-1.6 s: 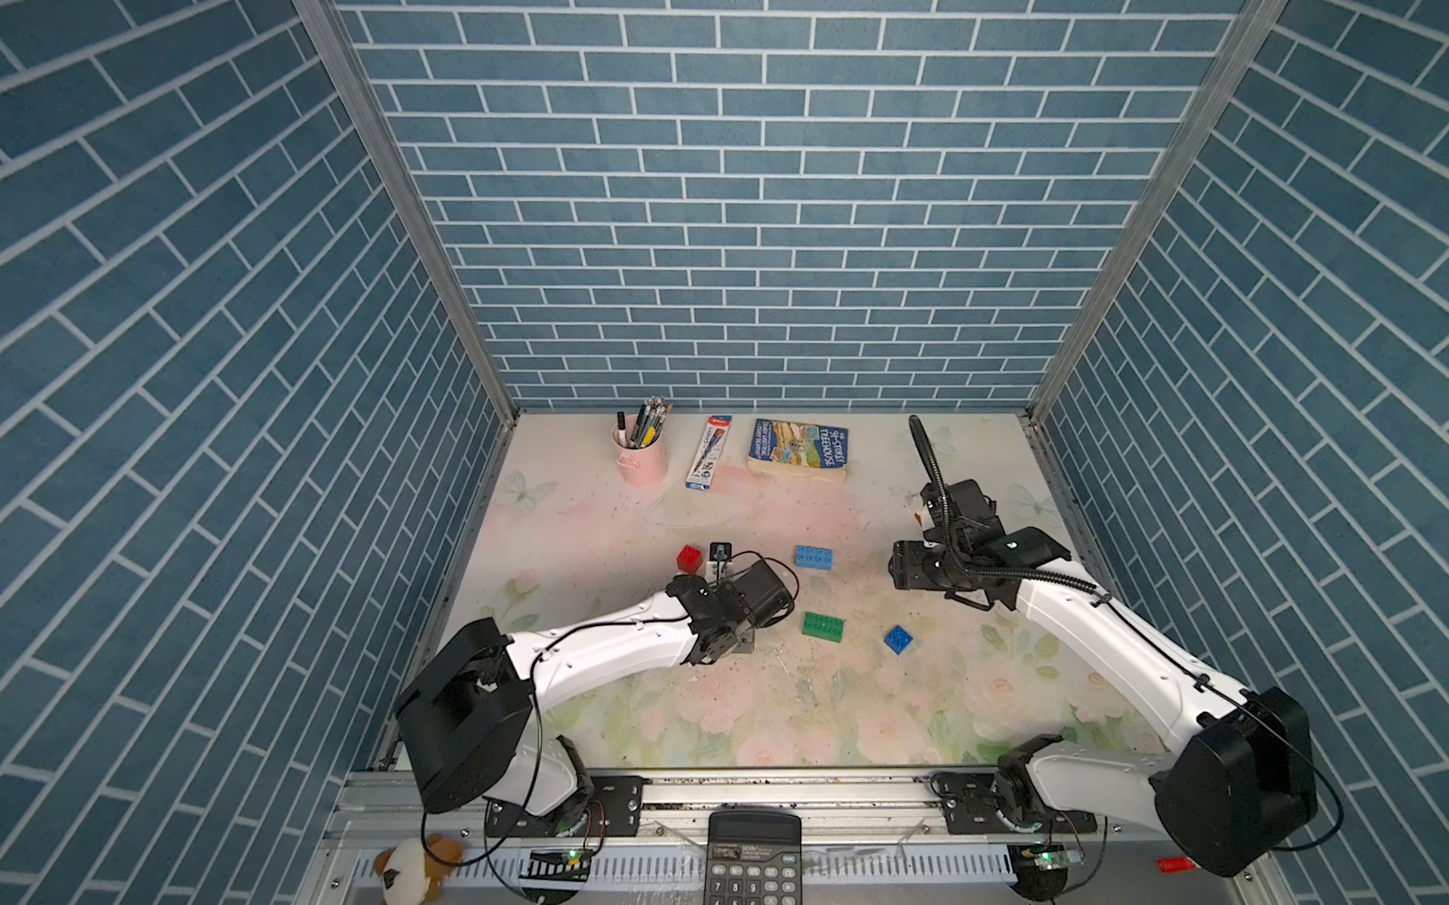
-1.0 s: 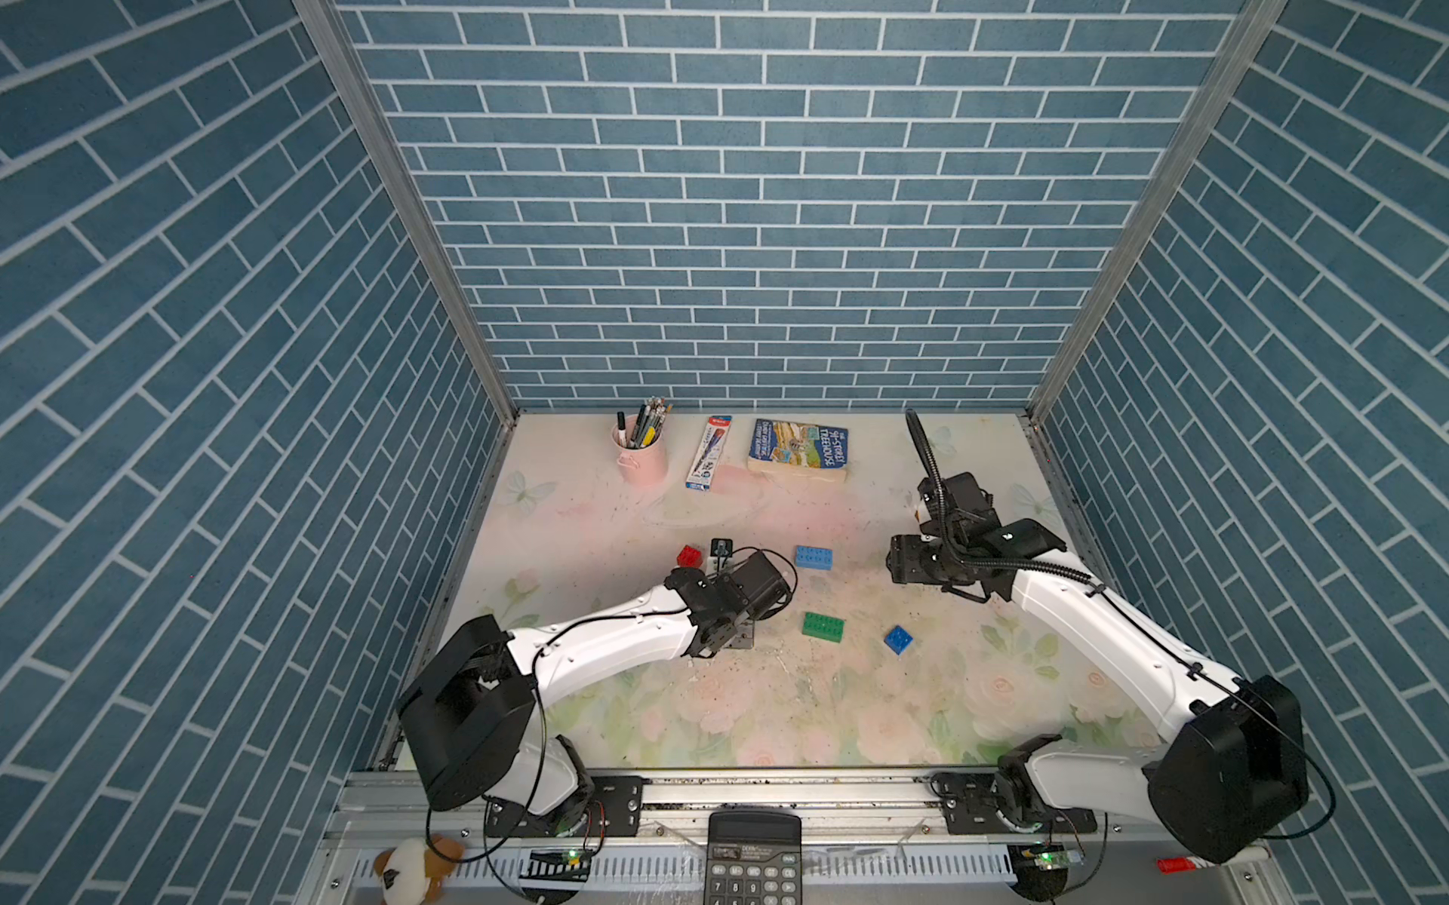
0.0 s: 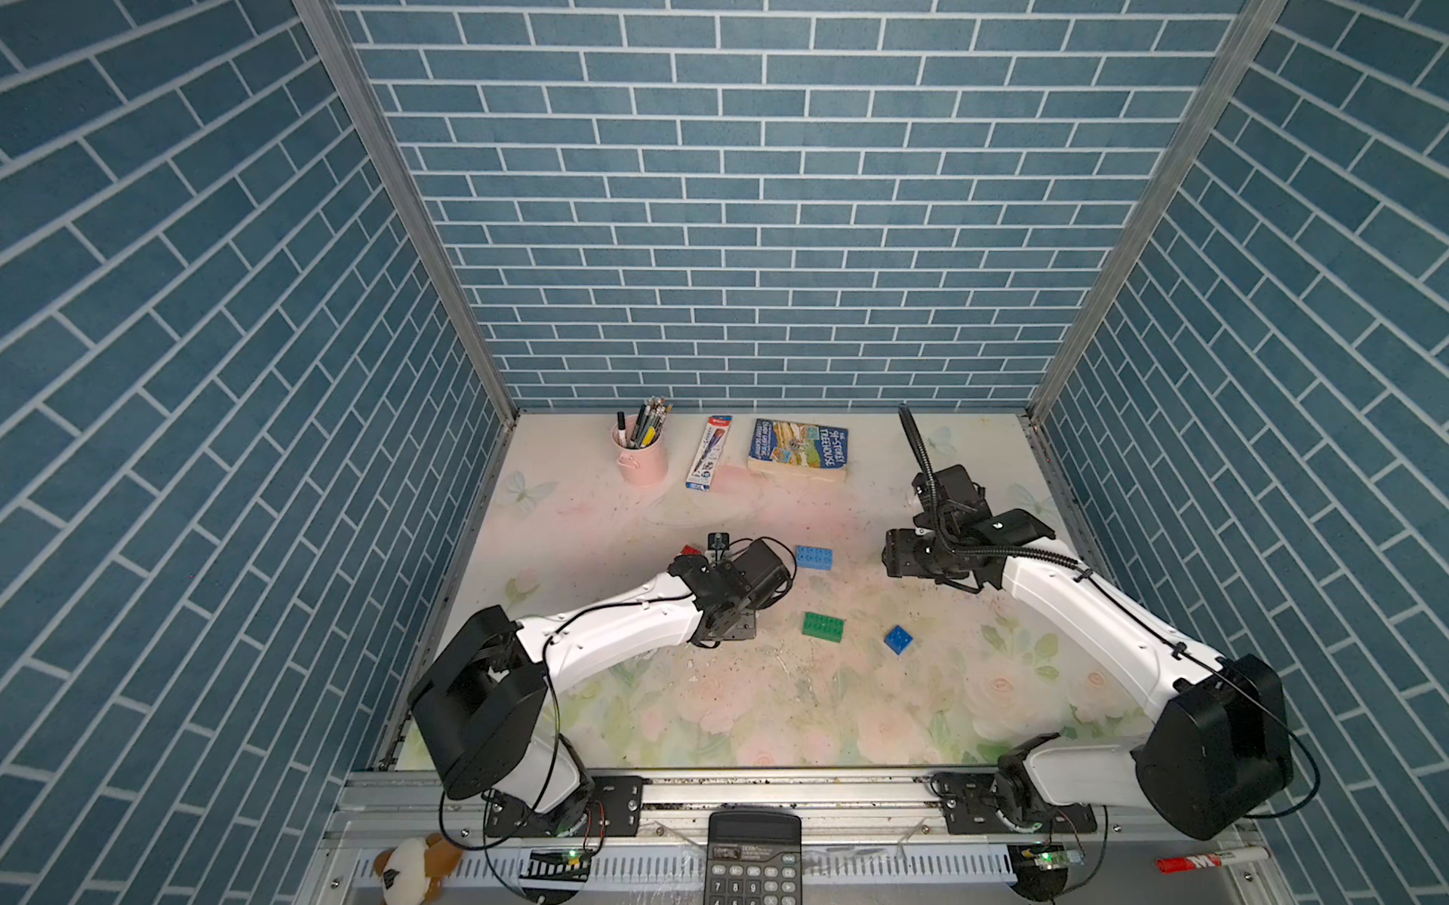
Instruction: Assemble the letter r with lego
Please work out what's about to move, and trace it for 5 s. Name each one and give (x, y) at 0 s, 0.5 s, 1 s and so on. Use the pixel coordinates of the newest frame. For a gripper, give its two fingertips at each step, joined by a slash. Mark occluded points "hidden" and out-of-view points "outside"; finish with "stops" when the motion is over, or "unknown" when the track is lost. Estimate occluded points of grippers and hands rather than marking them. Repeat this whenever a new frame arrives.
long red brick: hidden hidden (722, 618) hidden hidden hidden (733, 569) stops
robot's left gripper: (710, 619)/(730, 619) (710, 615)/(730, 615) (711, 615)/(730, 614) (710, 613)/(729, 612) (713, 607)/(732, 605) (720, 582)/(739, 581) (726, 561)/(744, 561) (717, 563)/(756, 564) (682, 554)/(741, 556) (640, 605)/(699, 605) (646, 604)/(704, 604)
robot's right gripper: (884, 557)/(923, 559) (883, 552)/(922, 554) (884, 545)/(923, 548) (884, 543)/(923, 545) (884, 543)/(923, 545) (886, 542)/(927, 544) (892, 536)/(934, 538) (895, 535)/(941, 537) (890, 538)/(935, 541) (841, 562)/(882, 563) (849, 588)/(891, 589)

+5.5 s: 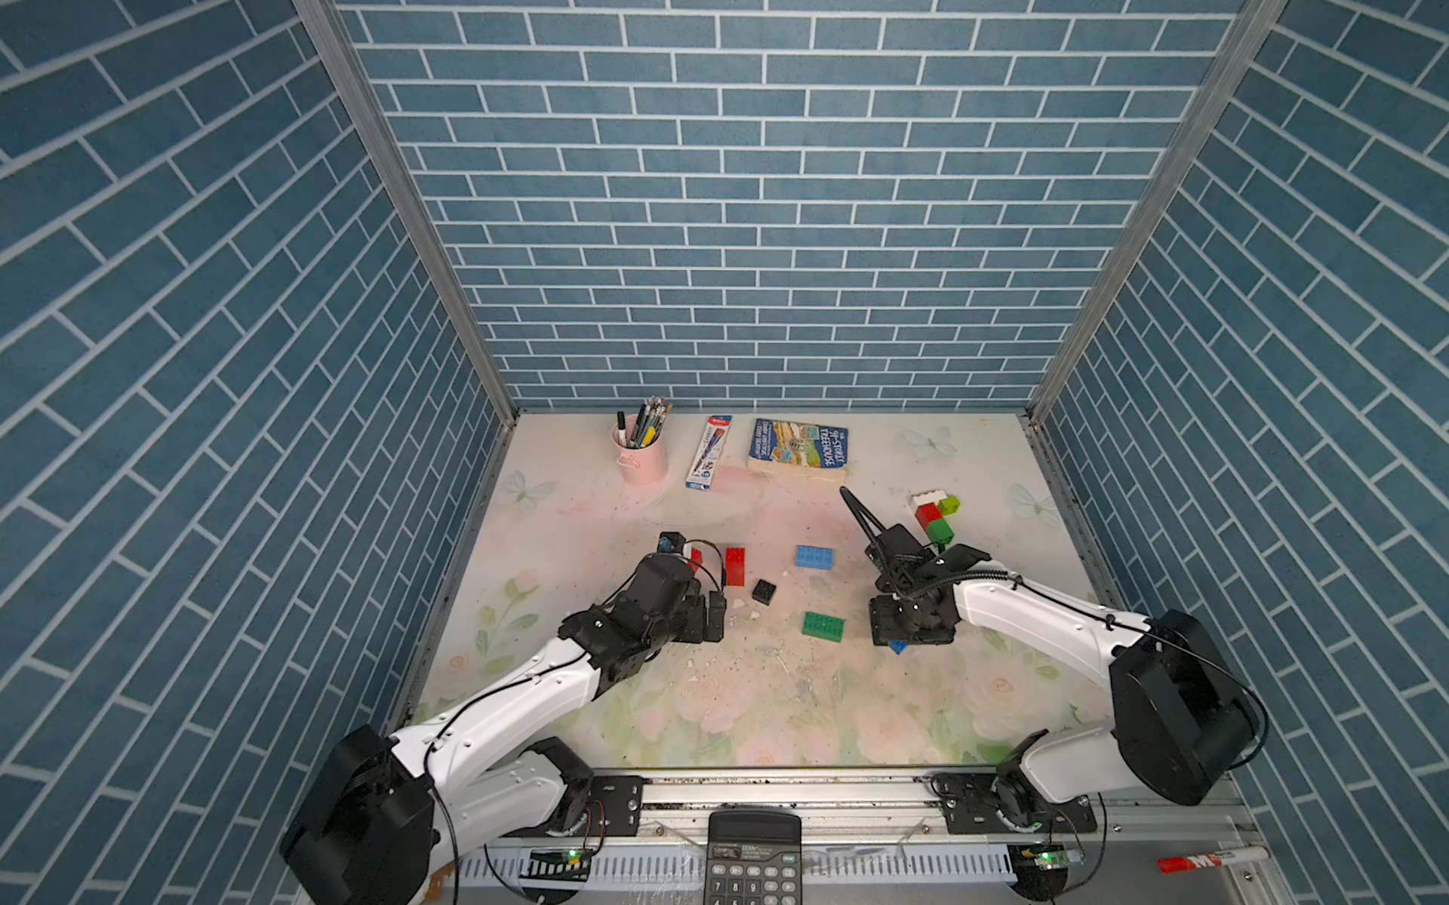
small dark blue brick: (899, 640) (894, 641) (882, 624) (867, 588) (863, 575) stops
robot's right gripper: (876, 635)/(919, 635) (872, 639)/(906, 636) (872, 625)/(890, 624) (858, 578)/(875, 578) (842, 555)/(876, 556) (806, 548)/(853, 555) (792, 542)/(836, 550) (795, 556)/(834, 560) stops

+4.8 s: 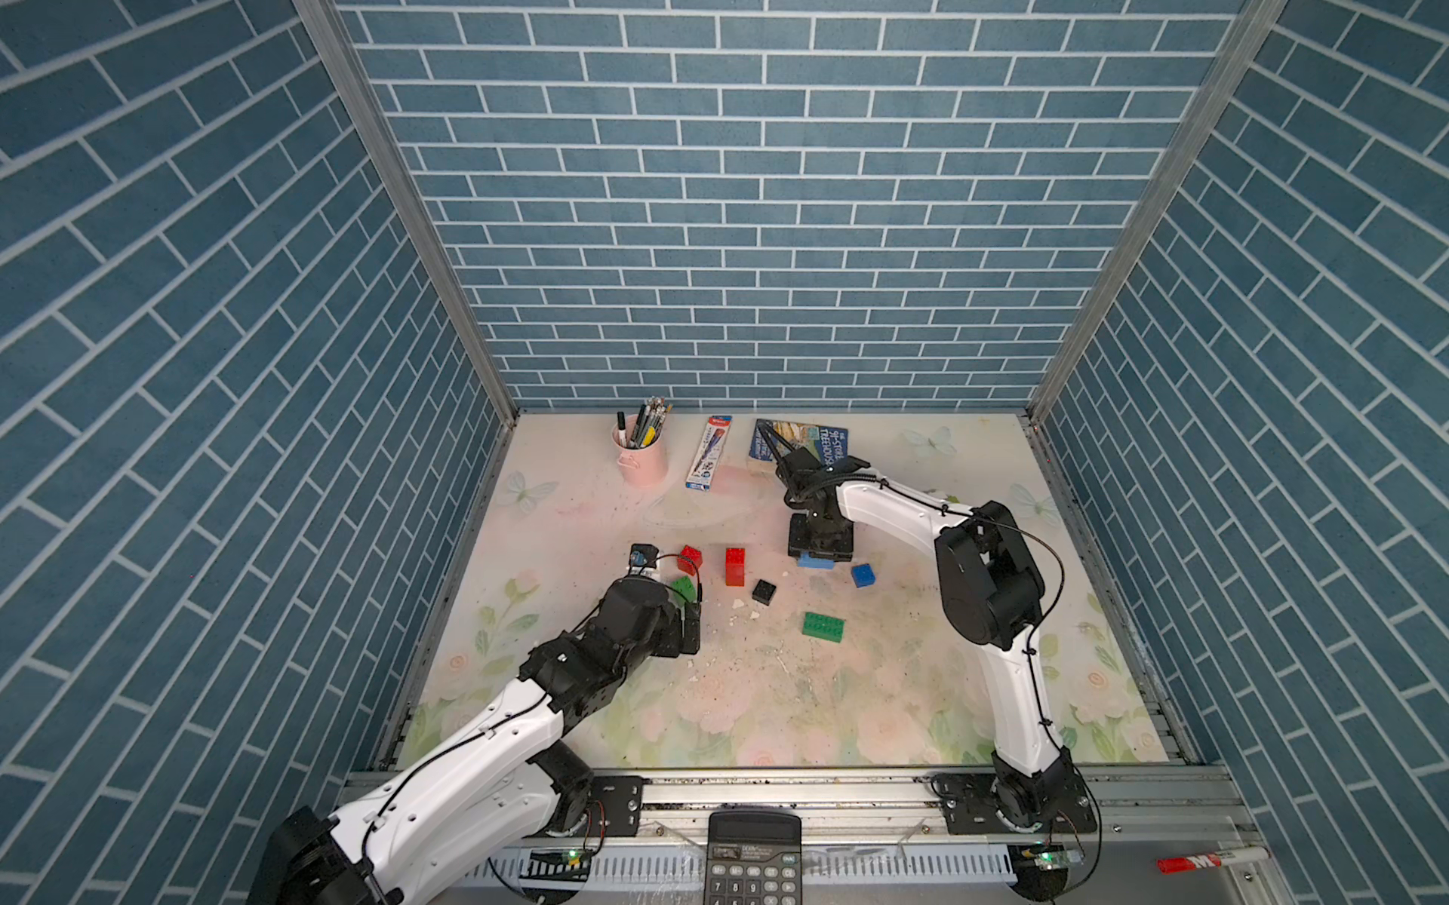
long light blue brick: (815, 559) (838, 548) (854, 581) (851, 573) (847, 575) (847, 575) (847, 575) (847, 575) (848, 574) (849, 572) hidden
robot's right gripper: (797, 556)/(830, 559) (817, 549)/(852, 546) (836, 584)/(871, 579) (832, 572)/(866, 568) stops

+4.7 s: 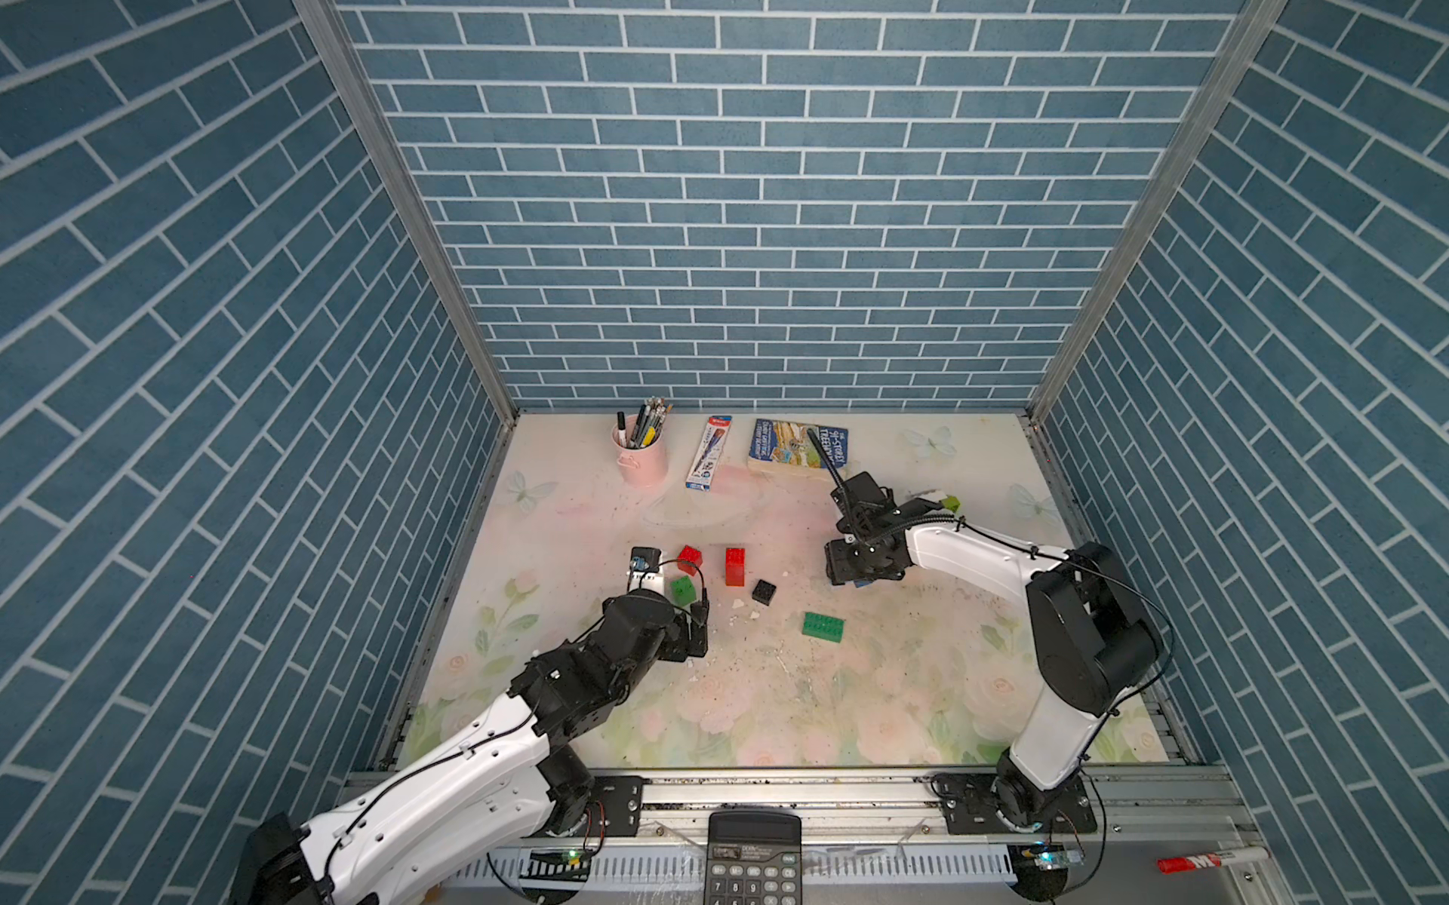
small dark blue brick: (863, 575) hidden hidden (850, 568) (827, 559) (788, 548) (772, 553) stops
long light blue brick: (849, 572) hidden hidden (835, 564) (811, 555) (770, 546) (754, 550) stops
robot's left gripper: (648, 600)/(708, 606) (648, 599)/(707, 604) (646, 597)/(706, 604) (640, 595)/(700, 601) (641, 578)/(687, 578) (637, 559)/(687, 559) (628, 575)/(679, 572) stops
robot's right gripper: (828, 574)/(861, 570) (826, 579)/(859, 574) (821, 570)/(854, 567) (822, 567)/(855, 566) (787, 543)/(823, 542) (747, 544)/(783, 542) (733, 552)/(769, 550) (725, 545)/(761, 543) stops

